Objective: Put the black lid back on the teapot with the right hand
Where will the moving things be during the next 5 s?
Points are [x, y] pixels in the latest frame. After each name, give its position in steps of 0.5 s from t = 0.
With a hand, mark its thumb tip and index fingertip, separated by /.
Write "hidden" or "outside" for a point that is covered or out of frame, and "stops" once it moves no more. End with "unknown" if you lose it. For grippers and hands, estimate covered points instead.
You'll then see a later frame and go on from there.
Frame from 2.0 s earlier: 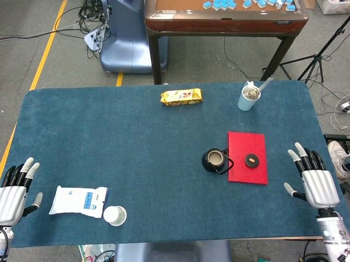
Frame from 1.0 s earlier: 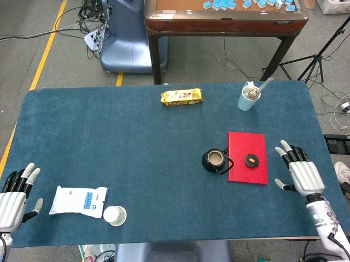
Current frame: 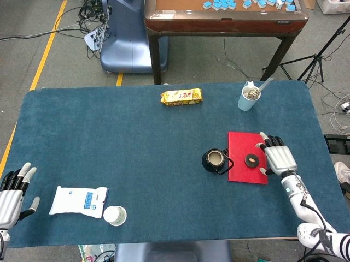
black teapot lid: [252, 160] [252, 160] [252, 160] [252, 160] [252, 160] [252, 161] [252, 162] [252, 162] [253, 161] [247, 157] [235, 155]
left robot hand: [37, 198]/[35, 169] [34, 198]/[31, 169] [33, 198]/[30, 169] [32, 198]/[29, 169] [32, 199]/[29, 169] [32, 199]/[29, 169] [32, 199]/[28, 170] [32, 199]/[28, 170] [31, 199]/[27, 169] [29, 199]/[25, 170] [26, 201]/[21, 171]
right robot hand: [261, 169]/[257, 146] [256, 168]/[252, 146] [252, 169]/[248, 148] [253, 170]/[248, 149] [253, 171]/[249, 150] [253, 170]/[249, 152] [253, 170]/[250, 153] [253, 170]/[250, 152] [253, 169]/[250, 151] [247, 165]/[244, 147] [235, 163]/[231, 145]

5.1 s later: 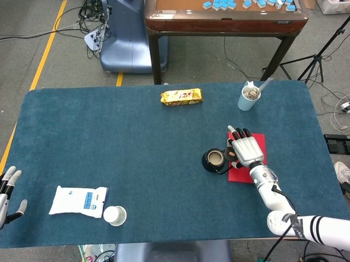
black teapot lid: [232, 154] [226, 155] [223, 155] [220, 156] [218, 157] stops
left robot hand: [25, 201]/[20, 171] [22, 202]/[17, 174] [22, 204]/[16, 174] [20, 204]/[15, 175] [19, 206]/[13, 177] [17, 206]/[11, 177] stops
right robot hand: [232, 163]/[229, 145] [227, 164]/[223, 146] [224, 164]/[219, 146] [221, 164]/[216, 146] [220, 165]/[214, 145] [220, 165]/[213, 142] [221, 163]/[214, 135] [223, 162]/[217, 136] [225, 164]/[222, 150] [228, 168]/[225, 153] [228, 171]/[224, 155]

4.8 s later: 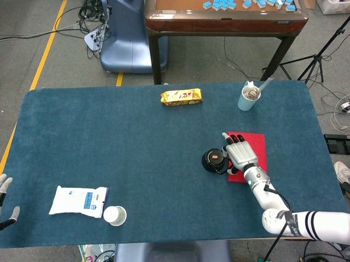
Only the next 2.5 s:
left robot hand: [17, 207]/[11, 179] [15, 208]/[9, 179] [13, 209]/[6, 180] [13, 209]/[5, 181] [17, 206]/[11, 176] [29, 200]/[24, 170]
right robot hand: [229, 170]/[225, 155] [227, 172]/[224, 155] [227, 173]/[223, 156] [227, 169]/[223, 151] [239, 167]/[236, 145] [269, 179]/[269, 153]

